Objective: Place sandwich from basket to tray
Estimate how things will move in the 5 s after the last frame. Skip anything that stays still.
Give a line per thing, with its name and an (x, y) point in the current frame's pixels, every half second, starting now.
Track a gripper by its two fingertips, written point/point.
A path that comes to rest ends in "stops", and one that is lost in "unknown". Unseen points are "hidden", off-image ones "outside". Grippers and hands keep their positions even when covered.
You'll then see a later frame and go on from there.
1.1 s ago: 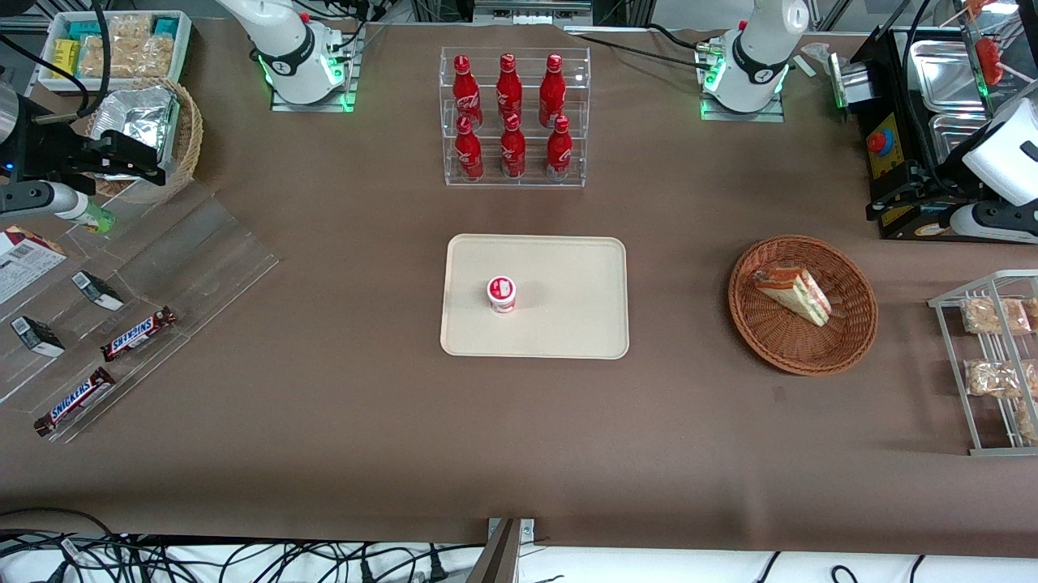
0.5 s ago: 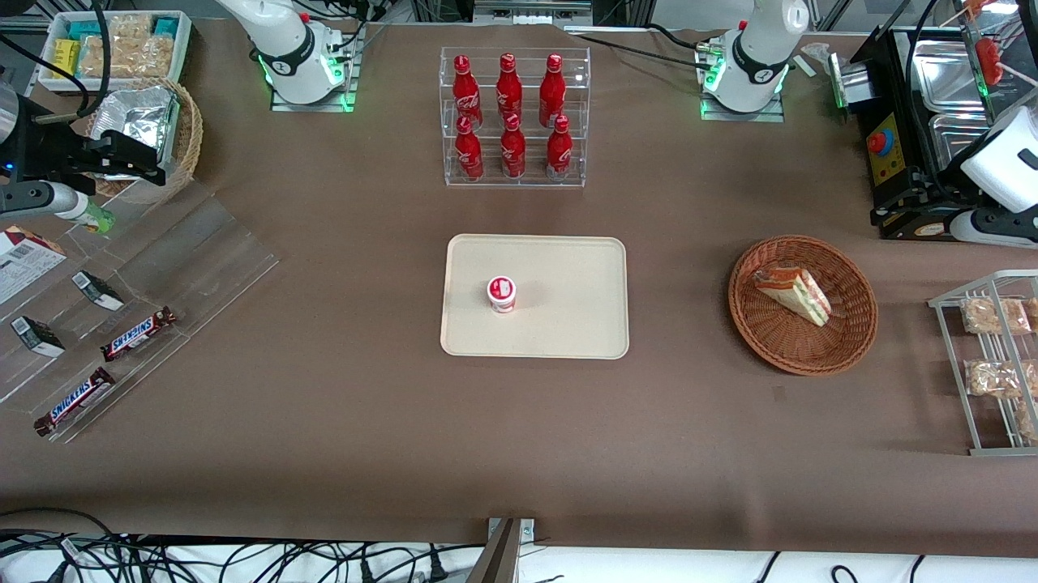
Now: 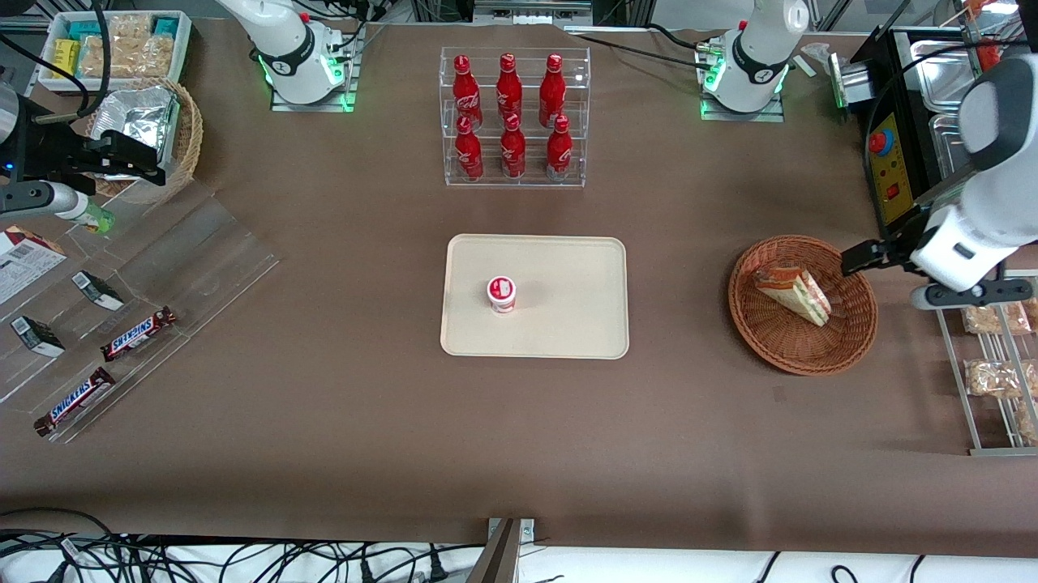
wrapped triangular sandwich: (793, 293) (793, 293) (793, 293) (793, 293) (793, 293) (803, 298) (819, 306) (813, 297) (704, 289) (619, 284) (594, 292)
gripper: (847, 270)/(904, 265) (816, 281)/(862, 263) (801, 294)/(836, 268) (787, 304)/(816, 275) (785, 303)/(805, 282) (791, 301)/(800, 291) (818, 301)/(826, 294) (813, 291)/(823, 286) (696, 267)/(707, 266) (611, 262)/(621, 264) (587, 278)/(597, 279)

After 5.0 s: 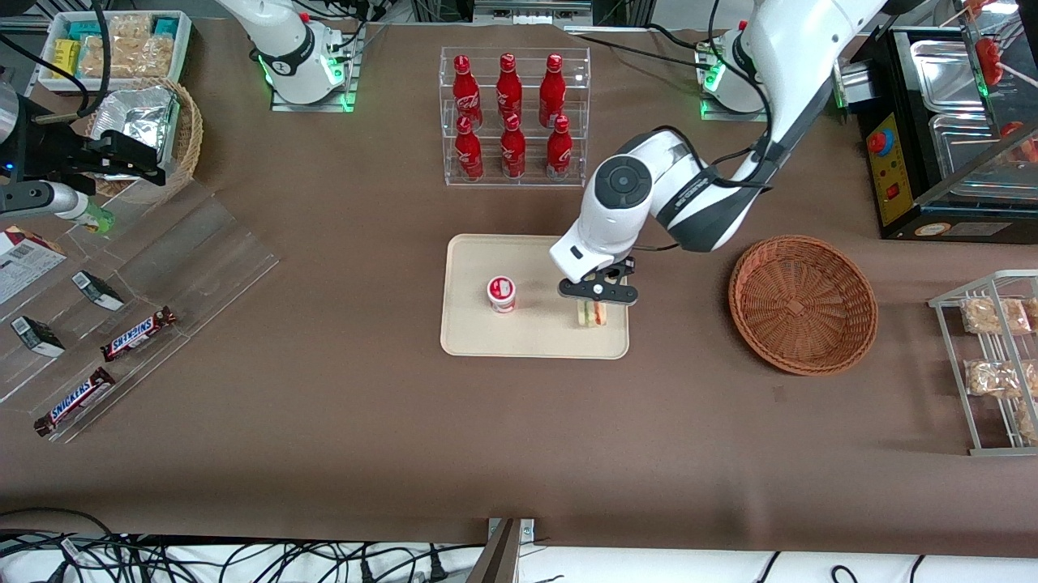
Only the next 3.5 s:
gripper: (585, 279)/(594, 280) (581, 281)/(590, 282) (581, 280)/(590, 281) (567, 288)/(605, 288) (612, 293)/(665, 281) (679, 259)/(735, 235) (772, 272)/(828, 250) (857, 245)/(921, 239)

